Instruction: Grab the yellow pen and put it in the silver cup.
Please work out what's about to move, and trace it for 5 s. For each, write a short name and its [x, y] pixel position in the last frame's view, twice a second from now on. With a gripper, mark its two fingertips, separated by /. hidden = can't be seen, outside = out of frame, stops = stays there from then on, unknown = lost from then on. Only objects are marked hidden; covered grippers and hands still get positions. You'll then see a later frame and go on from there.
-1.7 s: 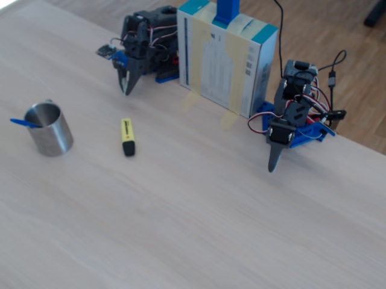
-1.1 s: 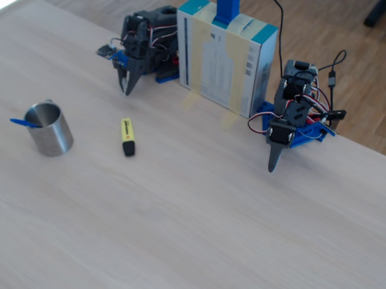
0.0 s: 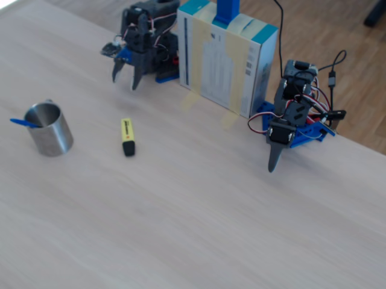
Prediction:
gripper: [127, 95]/[123, 89] [129, 91]/[123, 83] [127, 94]/[117, 86] [127, 107]/[115, 99] [131, 120]/[117, 113] [137, 128]/[123, 121] [139, 137]/[125, 130] [139, 140]/[126, 132] [138, 140]/[125, 132] [138, 140]/[126, 133] [135, 140]/[130, 137]

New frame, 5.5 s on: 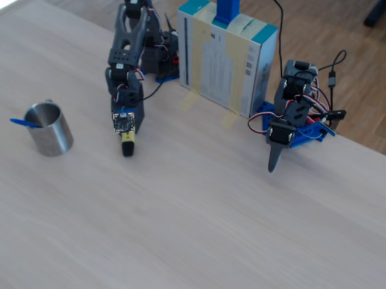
yellow highlighter pen: [128, 137] [128, 136] [131, 130] [130, 124] [126, 117] [120, 102] [111, 83] [101, 68] [88, 56] [74, 45] [63, 42]
gripper: [135, 140]/[130, 137] [135, 139]/[130, 136] [136, 134]/[131, 131] [135, 128]/[130, 125] [131, 123]/[126, 121] [126, 109]/[120, 108] [117, 92]/[111, 92] [107, 71]/[101, 74] [91, 55]/[86, 60] [75, 49]/[72, 53] [62, 44]/[59, 48]

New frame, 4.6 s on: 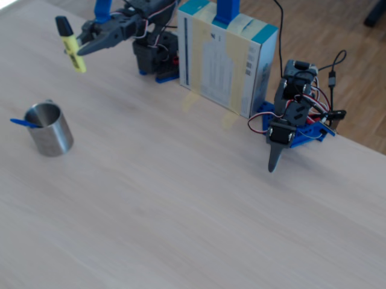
yellow highlighter pen: [71, 45] [61, 42] [50, 57] [35, 58] [24, 62] [24, 73] [25, 85] [30, 94] [37, 100] [41, 103] [43, 105]
gripper: [71, 48]/[68, 52] [61, 47]/[59, 51] [50, 61]/[49, 65] [31, 64]/[31, 67] [20, 66]/[21, 69] [22, 82]/[22, 84] [23, 91]/[22, 93] [27, 101]/[26, 103] [40, 111]/[39, 112] [43, 113]/[43, 113] [44, 113]/[44, 114]

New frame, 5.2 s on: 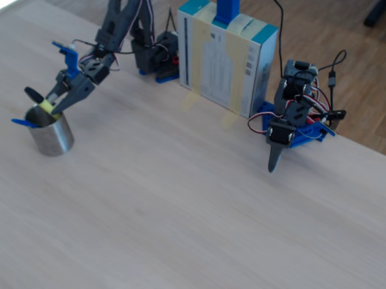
yellow highlighter pen: [43, 105] [43, 121] [43, 125] stops
gripper: [44, 113]/[44, 114] [45, 114]/[44, 115] [45, 111]/[43, 114] [45, 111]/[43, 113] [48, 111]/[46, 114] [55, 97]/[54, 100] [66, 85]/[64, 89] [75, 85]/[73, 89] [80, 87]/[77, 91] [84, 87]/[83, 90] [92, 90]/[91, 91]

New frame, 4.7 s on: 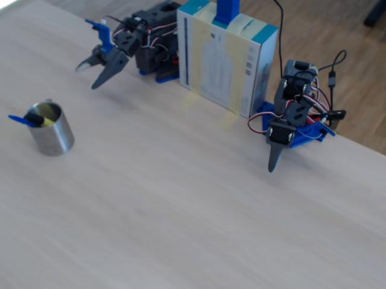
gripper: [86, 87]/[85, 90] [96, 93]/[95, 93] [107, 98]/[107, 94] [116, 99]/[117, 92] [120, 98]/[120, 90] [120, 99]/[119, 92] [120, 99]/[120, 95] stops

